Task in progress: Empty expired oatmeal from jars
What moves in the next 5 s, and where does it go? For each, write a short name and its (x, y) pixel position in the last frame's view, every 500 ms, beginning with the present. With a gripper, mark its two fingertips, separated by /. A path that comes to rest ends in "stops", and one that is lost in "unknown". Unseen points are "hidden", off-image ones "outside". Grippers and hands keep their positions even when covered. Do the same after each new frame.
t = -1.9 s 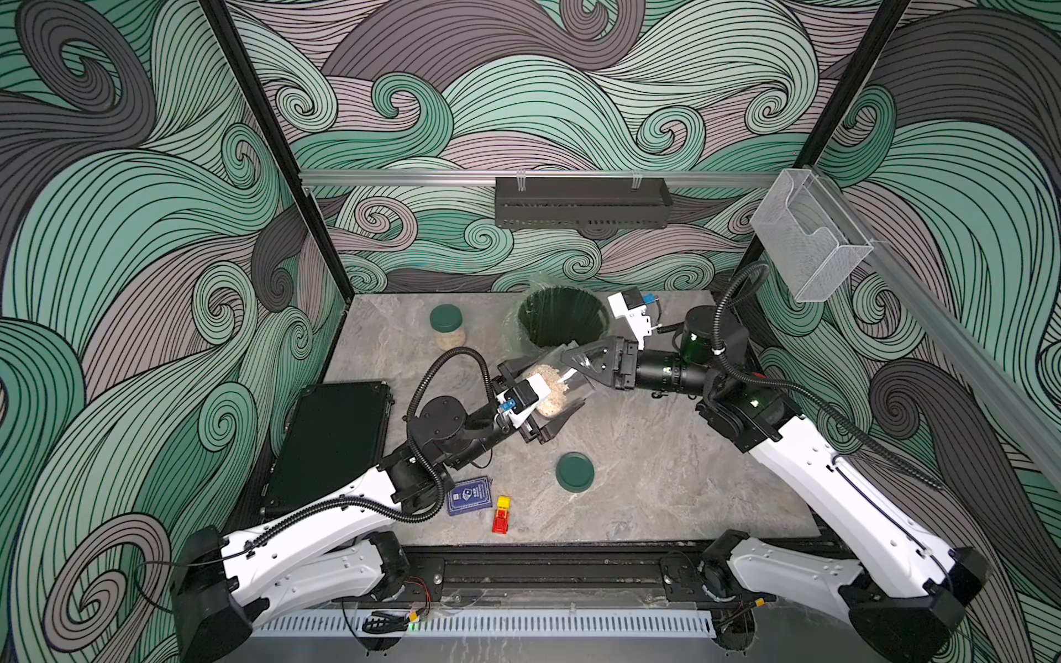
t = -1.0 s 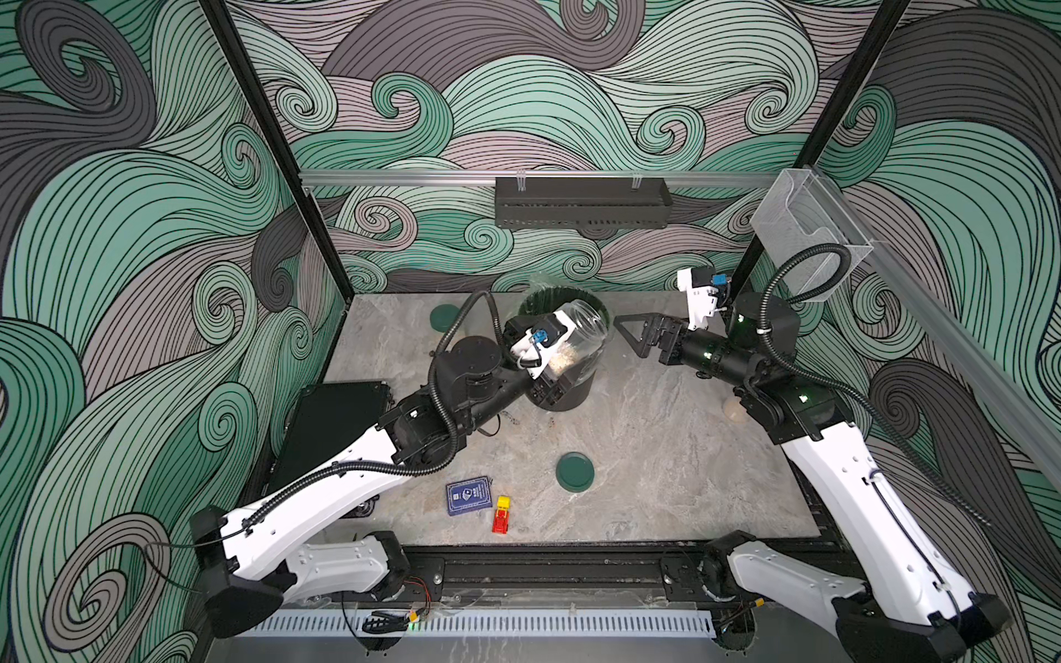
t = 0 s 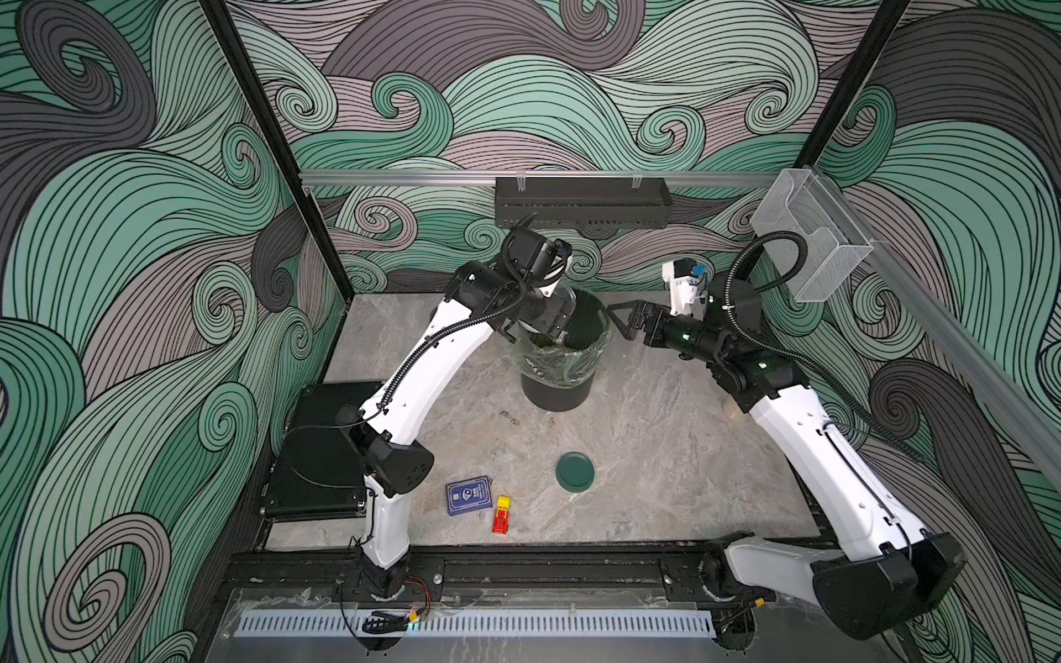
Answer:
robot's left gripper: (530, 298)/(566, 318) (521, 308)/(558, 325) (518, 306)/(558, 320) (523, 313)/(562, 324) (524, 313)/(562, 321) (533, 318)/(570, 314) (536, 323)/(569, 300) (556, 328)/(576, 292) (562, 328)/(578, 290) (547, 314)/(572, 280) (529, 327)/(566, 316)
robot's right gripper: (609, 309)/(639, 314) (609, 309)/(639, 314) (606, 312)/(635, 311) (599, 330)/(626, 299) (589, 355)/(605, 305) (574, 357)/(585, 306) (576, 353)/(590, 304) (577, 349)/(592, 302) (578, 346)/(595, 300) (582, 339)/(603, 295) (583, 337)/(606, 296)

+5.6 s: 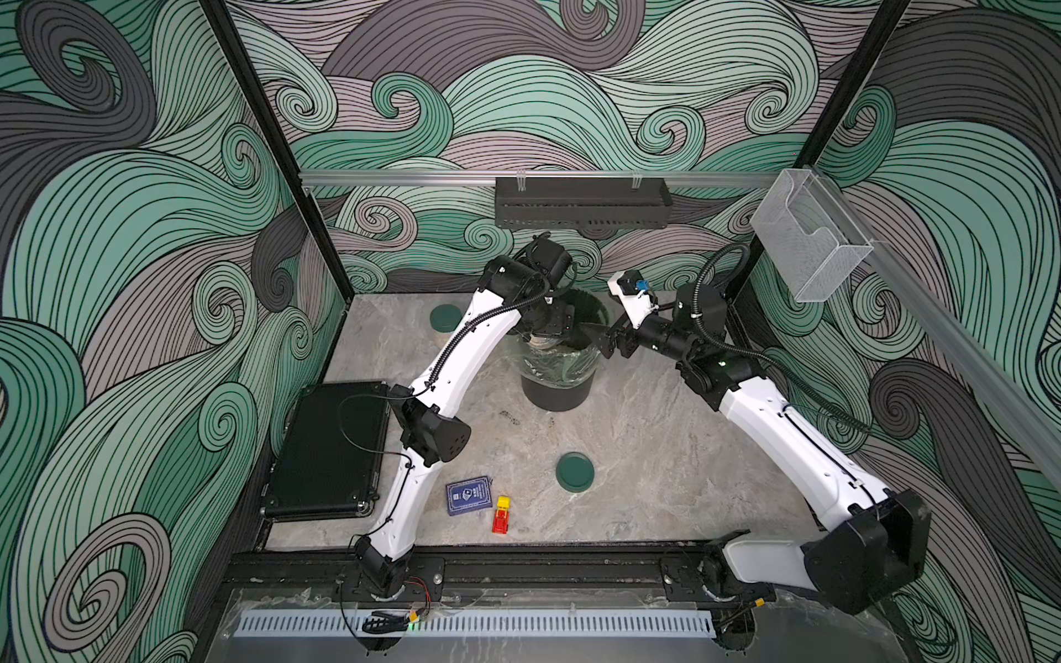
clear open oatmeal jar: (549, 325) (543, 325) (542, 325) (537, 328) (528, 331) (527, 329) (538, 330) (547, 336) (540, 334) (533, 329) (529, 318)
black bin with plastic liner: (559, 346) (559, 346) (557, 347) (550, 350) (540, 354) stops
robot's left gripper: (526, 329)/(565, 332) (519, 334)/(557, 340) (524, 331)/(563, 338) (521, 329)/(561, 335) (511, 332)/(552, 340) (507, 328)/(545, 336) (512, 323)/(550, 335) (511, 331)/(543, 350) (515, 325)/(551, 343) (511, 335)/(547, 348) (515, 315)/(555, 323)
robot's right gripper: (580, 324)/(608, 295) (597, 287)/(626, 288) (586, 303)/(602, 308) (584, 317)/(597, 321) (569, 335)/(583, 336) (586, 336)/(609, 329) (588, 333)/(612, 325) (589, 332)/(613, 324) (590, 330)/(614, 322) (590, 333)/(614, 322) (581, 359)/(601, 315)

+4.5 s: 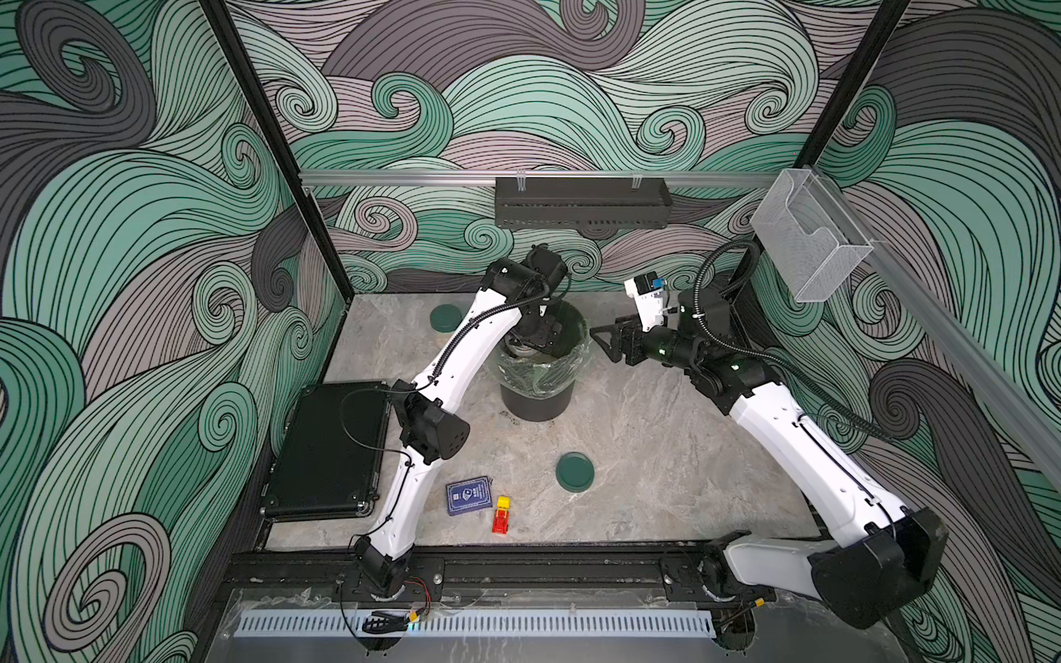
clear open oatmeal jar: (534, 330) (529, 318) (532, 317) (532, 315) (532, 313) (531, 311) (531, 308) (531, 305) (533, 301) (536, 298) (549, 298)
robot's left gripper: (511, 334)/(547, 347) (516, 317)/(555, 325) (521, 317)/(560, 323) (526, 321)/(564, 326) (526, 320)/(564, 324) (526, 315)/(563, 317) (523, 311)/(564, 309) (513, 302)/(556, 296) (493, 295)/(536, 289) (481, 314)/(524, 309) (477, 318)/(520, 314)
robot's right gripper: (590, 332)/(614, 322) (583, 358)/(603, 316) (556, 359)/(569, 310) (533, 343)/(550, 296) (526, 336)/(542, 294) (525, 330)/(542, 288) (522, 326)/(540, 285) (523, 325)/(541, 287) (522, 327)/(543, 296) (523, 308)/(547, 283) (532, 295)/(558, 289)

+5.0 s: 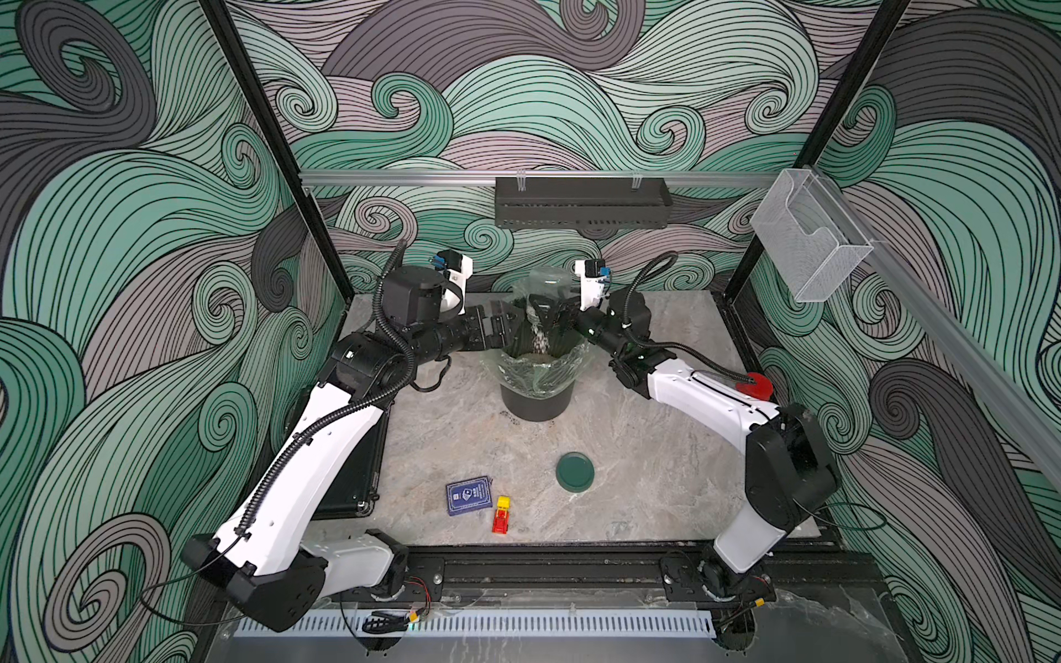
robot's left gripper: (477, 318)/(520, 314) (477, 322)/(520, 318) (473, 320)/(517, 318) (475, 323)/(518, 322) (477, 327)/(519, 326) (476, 327)/(519, 326) (477, 329)/(520, 329) (493, 333)/(532, 340) (507, 312)/(543, 319) (516, 302)/(549, 304) (522, 302)/(551, 301)
robot's right gripper: (532, 295)/(558, 289) (533, 295)/(559, 289) (526, 313)/(552, 288) (524, 306)/(550, 279) (525, 321)/(551, 296) (522, 318)/(548, 291) (521, 322)/(545, 292) stops

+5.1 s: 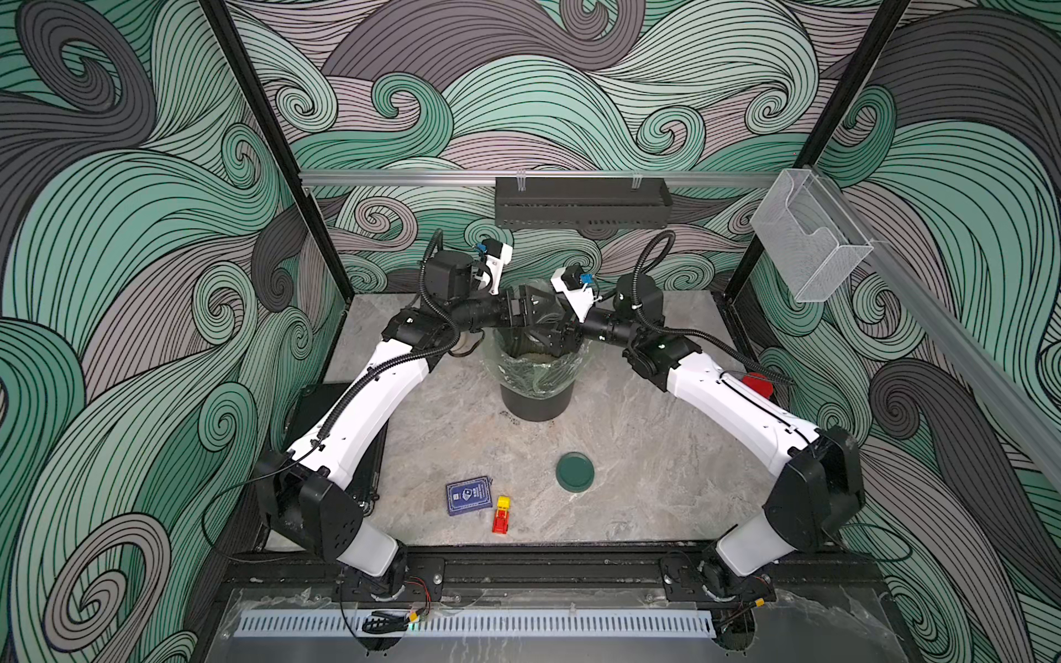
clear open oatmeal jar: (537, 308) (542, 307) (539, 300) (538, 294) (538, 289) (537, 283) (540, 287) (550, 288) (594, 328) (618, 434) (610, 495)
robot's left gripper: (522, 301)/(551, 300) (518, 305)/(544, 290) (525, 307)/(536, 275) (537, 304)/(536, 267) (538, 299)/(535, 262) (537, 297)/(533, 260) (539, 298)/(535, 261) (526, 311)/(529, 272) (495, 342)/(517, 315) (485, 380)/(515, 365) (490, 384)/(520, 368)
robot's right gripper: (524, 326)/(542, 296) (529, 312)/(556, 285) (556, 303)/(579, 306) (555, 296)/(574, 308) (543, 286)/(559, 298) (541, 275)/(556, 289) (539, 275)/(549, 286) (546, 276)/(557, 288) (576, 304)/(595, 311) (606, 449)/(635, 432) (597, 518)/(623, 489)

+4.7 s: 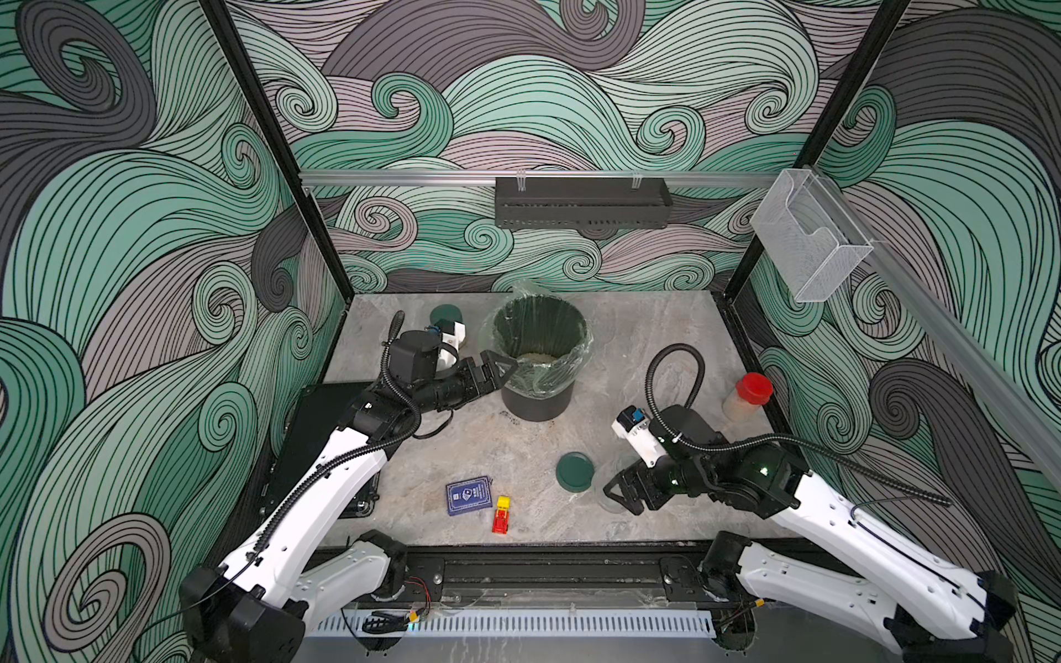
clear open oatmeal jar: (618, 487) (604, 500) (595, 504) stops
robot's left gripper: (486, 382)/(517, 367) (491, 384)/(521, 368) (491, 383)/(521, 369) (489, 385)/(520, 371) (489, 387)/(520, 372) (496, 388)/(524, 375) (510, 383)/(539, 368) (537, 383)/(563, 364) (545, 374)/(571, 357) (539, 379)/(566, 364) (538, 378)/(565, 365)
robot's right gripper: (607, 490)/(636, 468) (588, 520)/(615, 490) (579, 523)/(604, 493) (578, 519)/(603, 489) (573, 514)/(603, 480) (618, 426)/(656, 411) (707, 375)/(761, 387) (744, 383)/(791, 408) (737, 386)/(781, 409) (736, 380)/(777, 399) (740, 375)/(771, 390)

